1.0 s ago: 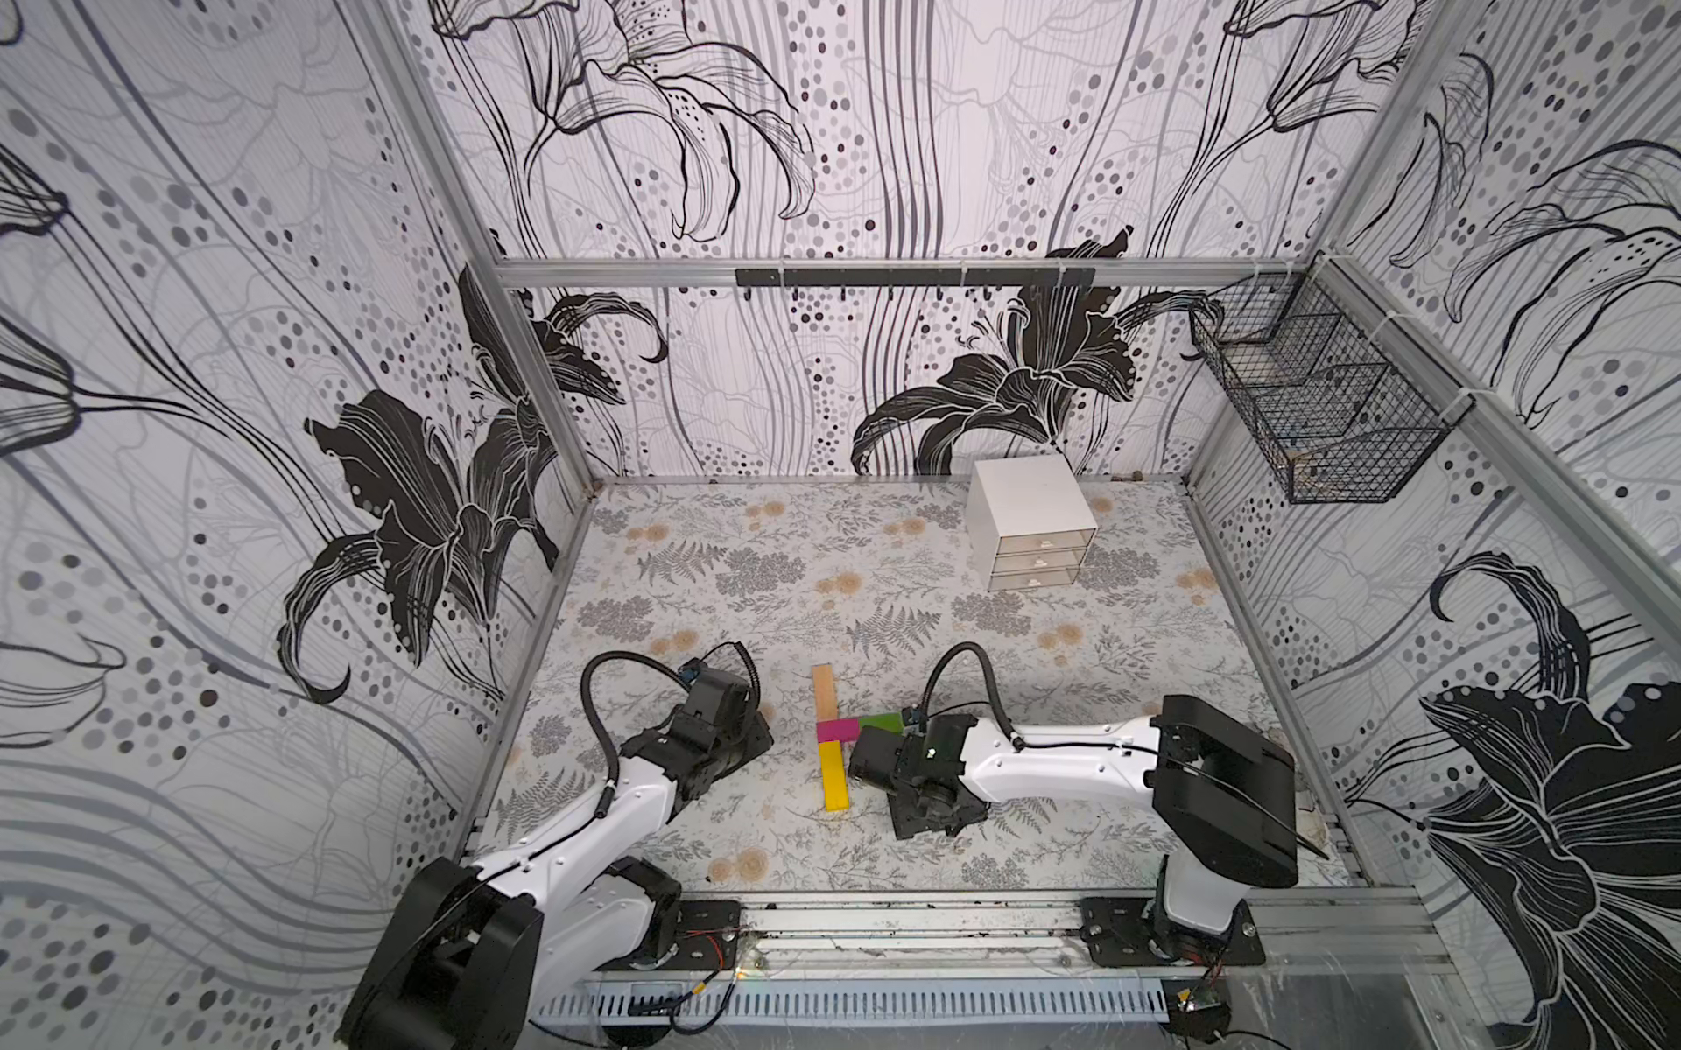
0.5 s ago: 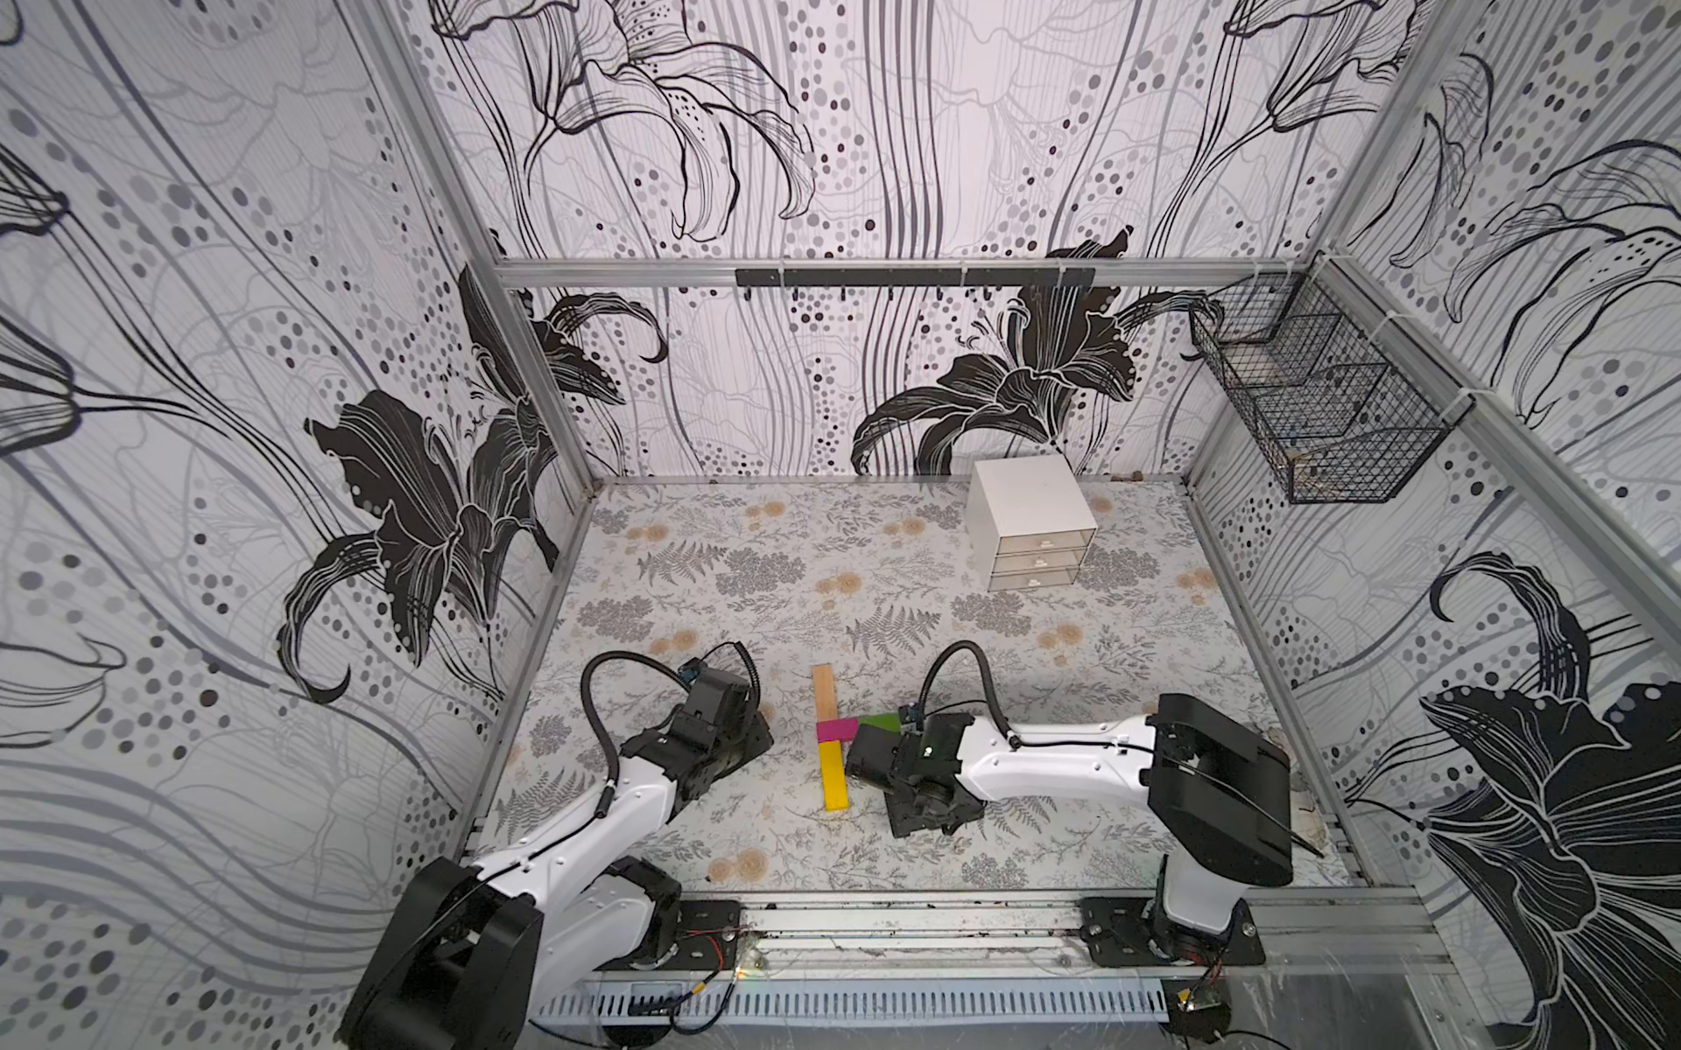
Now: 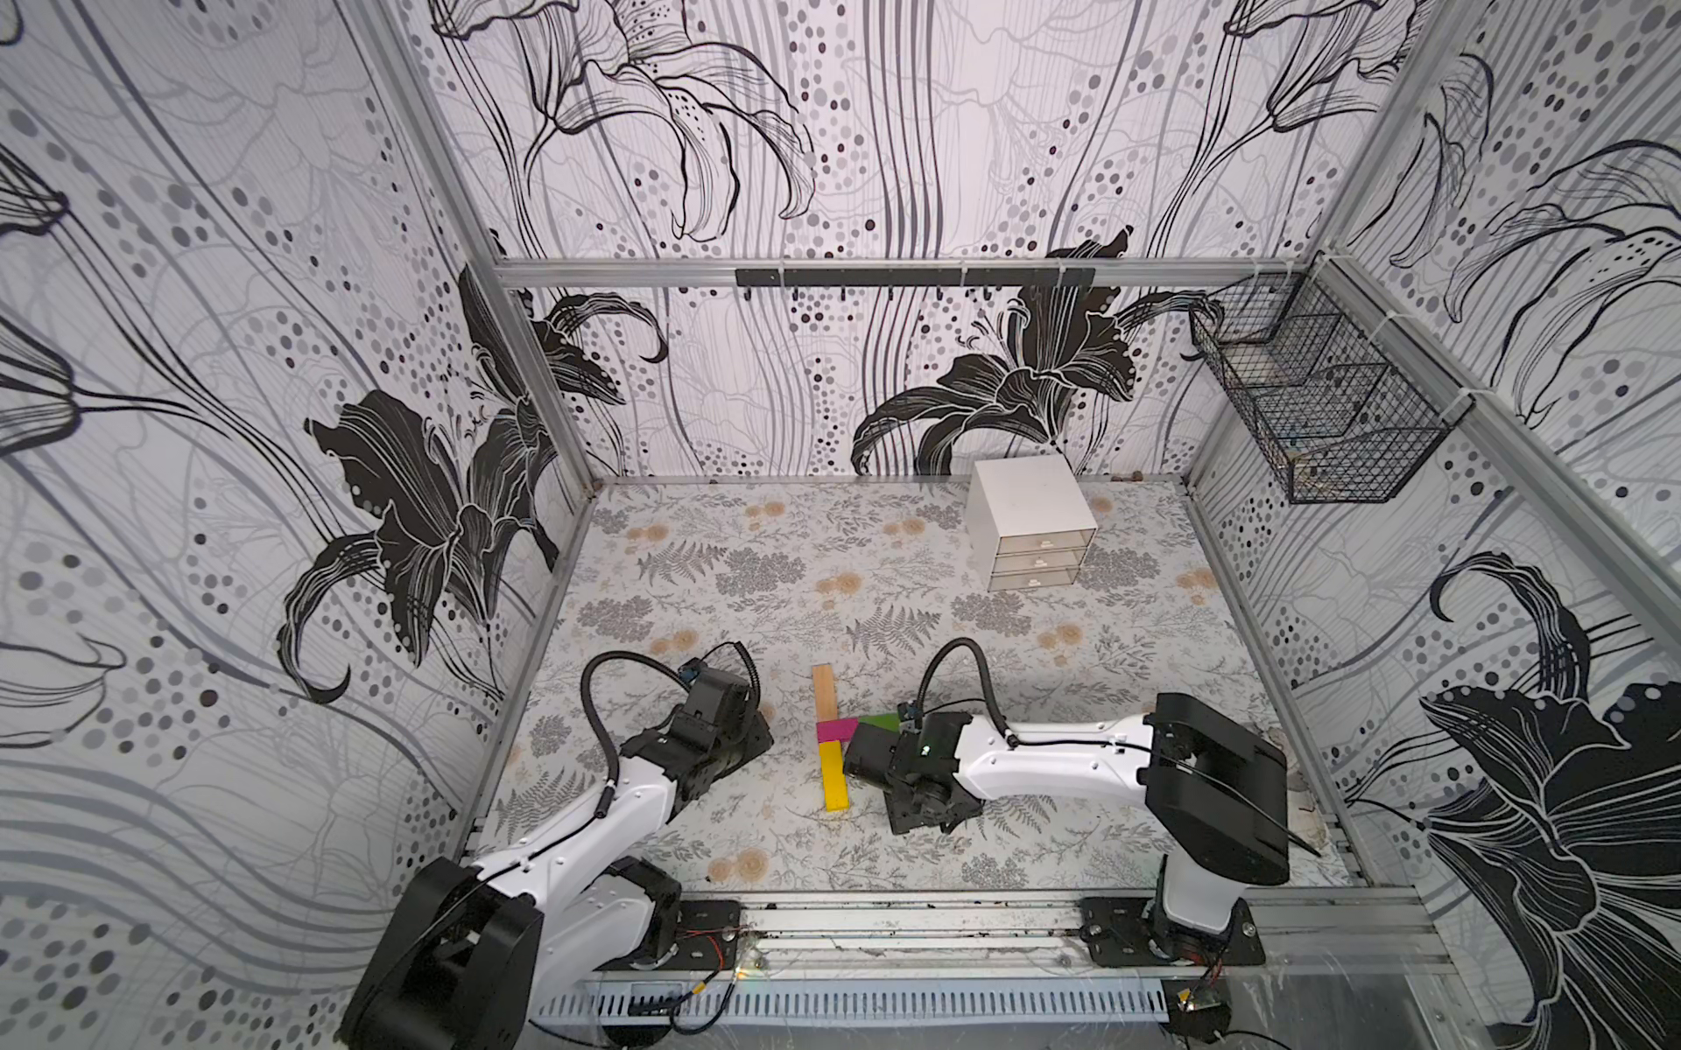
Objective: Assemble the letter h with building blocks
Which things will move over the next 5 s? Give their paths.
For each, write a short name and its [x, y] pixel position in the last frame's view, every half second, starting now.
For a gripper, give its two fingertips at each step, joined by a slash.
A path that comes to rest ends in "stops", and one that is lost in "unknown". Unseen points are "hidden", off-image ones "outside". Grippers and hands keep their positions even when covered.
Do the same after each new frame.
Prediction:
robot's left gripper: [748, 736]/[764, 726] [748, 736]/[764, 726] [748, 726]/[765, 717] [713, 596]/[758, 575] [697, 567]/[765, 548] [644, 591]/[710, 566] [599, 615]/[662, 586] [607, 615]/[670, 592] [621, 626]/[684, 610] stops
robot's right gripper: [905, 813]/[952, 801] [904, 811]/[950, 800] [931, 761]/[981, 752] [1017, 651]/[1081, 651] [1065, 666]/[1131, 675] [1096, 662]/[1161, 682] [1135, 648]/[1207, 680] [1122, 643]/[1191, 663] [1090, 627]/[1154, 632] stops

